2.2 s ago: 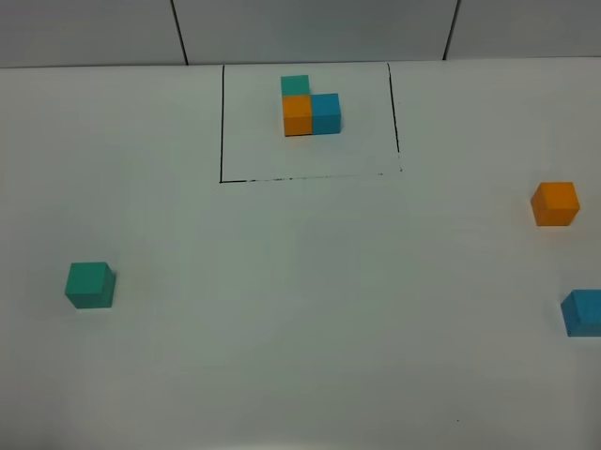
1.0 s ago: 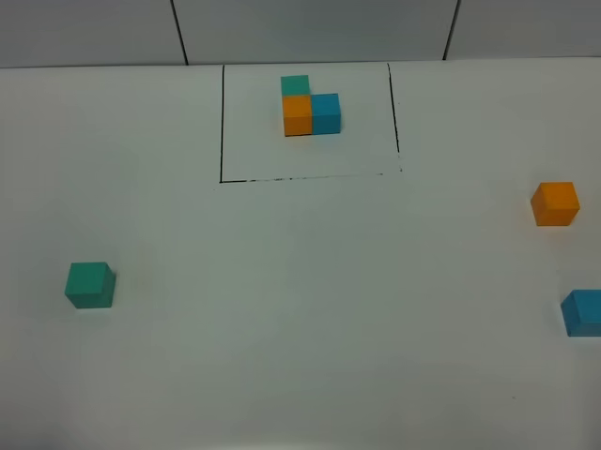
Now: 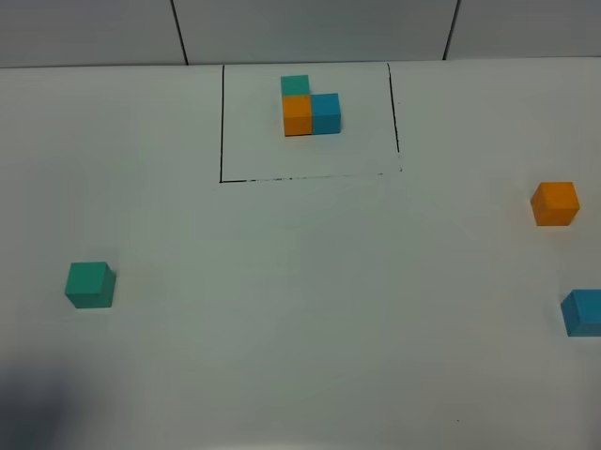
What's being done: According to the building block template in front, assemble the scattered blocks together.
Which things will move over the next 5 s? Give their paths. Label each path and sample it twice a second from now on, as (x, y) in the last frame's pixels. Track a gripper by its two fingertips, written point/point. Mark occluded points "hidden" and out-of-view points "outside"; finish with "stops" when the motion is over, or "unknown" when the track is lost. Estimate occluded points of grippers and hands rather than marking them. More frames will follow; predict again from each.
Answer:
green cube: (90, 285) (90, 285) (90, 285) (90, 285) (90, 285) (89, 285) (119, 244) (200, 222) (290, 206) (354, 199) (349, 216)
left gripper: outside (1, 256)/(32, 248) (15, 270)/(68, 263) (30, 284)/(103, 279) (46, 298)/(122, 293) (60, 301)/(112, 297) (92, 249)/(137, 255) (181, 225)/(211, 239) (281, 207)/(292, 229) (352, 199)/(349, 227) (349, 214)/(347, 243)

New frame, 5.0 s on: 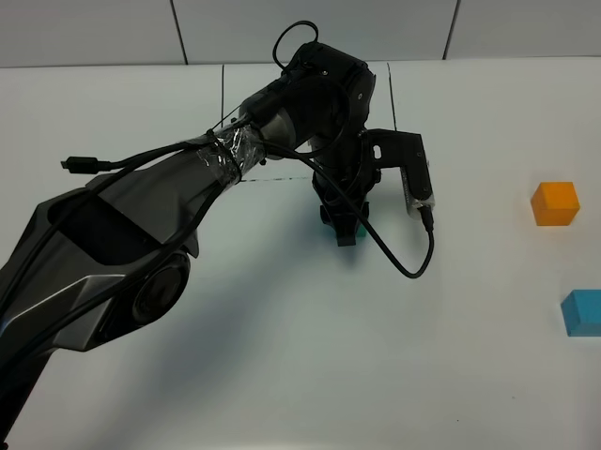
left gripper: (349, 214)/(347, 243) (349, 214)/(347, 243) (352, 202)/(350, 254) (333, 152)/(330, 202) (308, 88)/(303, 130) (179, 87)/(193, 122) (18, 106)/(56, 134) outside outside outside outside

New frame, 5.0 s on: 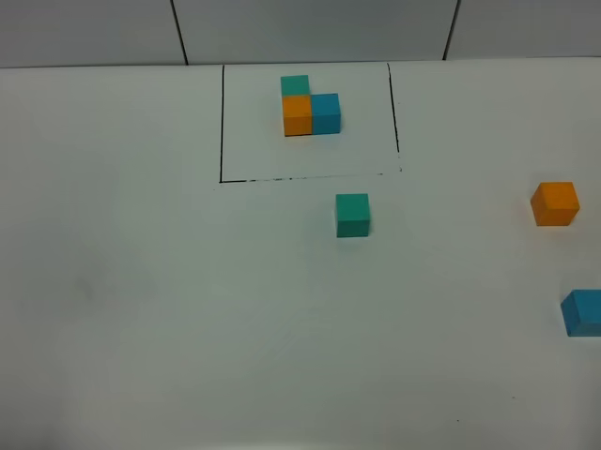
right gripper: outside outside outside outside outside outside outside outside outside (528, 208)/(599, 199) (523, 219)/(593, 211)

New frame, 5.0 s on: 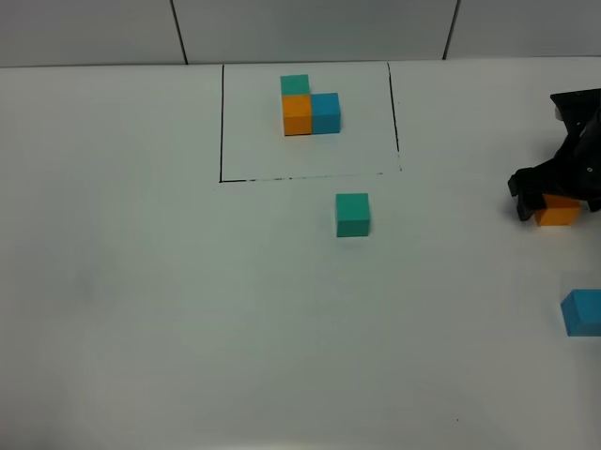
orange cube: (555, 203) (539, 203) (522, 203) (401, 255) (360, 256) (361, 255) (358, 252) (357, 246) stops
right gripper: (523, 219)/(593, 211) (512, 220)/(570, 213) (499, 219)/(545, 214) (377, 270)/(423, 268) (339, 271)/(381, 269) (340, 272)/(381, 267) (338, 269)/(378, 266) (337, 263)/(376, 260) (336, 260)/(376, 257) (336, 260)/(377, 257) (322, 258)/(384, 255)

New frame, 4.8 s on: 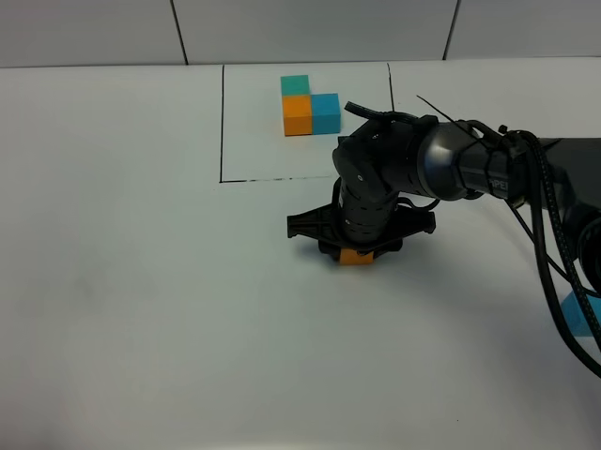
blue cube: (586, 312) (586, 312) (586, 312) (586, 312) (586, 312) (586, 312) (578, 309) (551, 296) (519, 282) (472, 265) (426, 248)
right gripper: (335, 260)/(377, 257) (307, 257)/(391, 252) (357, 232)/(453, 216) (478, 271)/(537, 263) (568, 304)/(599, 302) (559, 318)/(599, 318) (552, 330)/(593, 325) (544, 327)/(568, 301) (525, 318)/(535, 279) (481, 296)/(486, 261) (437, 273)/(437, 242)

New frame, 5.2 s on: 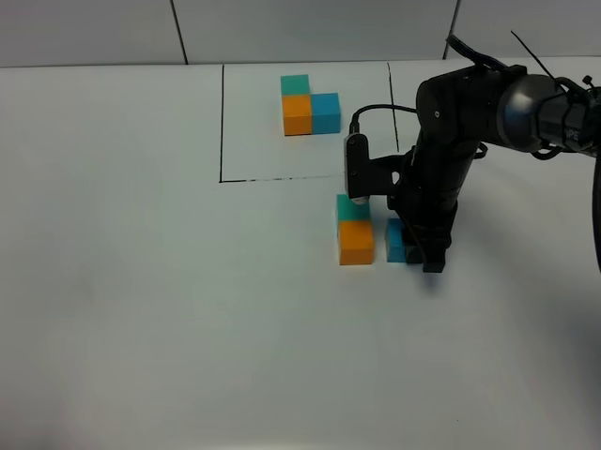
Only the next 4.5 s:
blue cube: (404, 240) (396, 241) (390, 242) stops
right gripper: (416, 262)/(413, 233) (407, 264)/(405, 235) (400, 266)/(398, 235) (398, 266)/(396, 235) (395, 267)/(394, 235) (418, 273)/(415, 213) (521, 179)/(523, 141) (595, 112)/(599, 89) outside outside

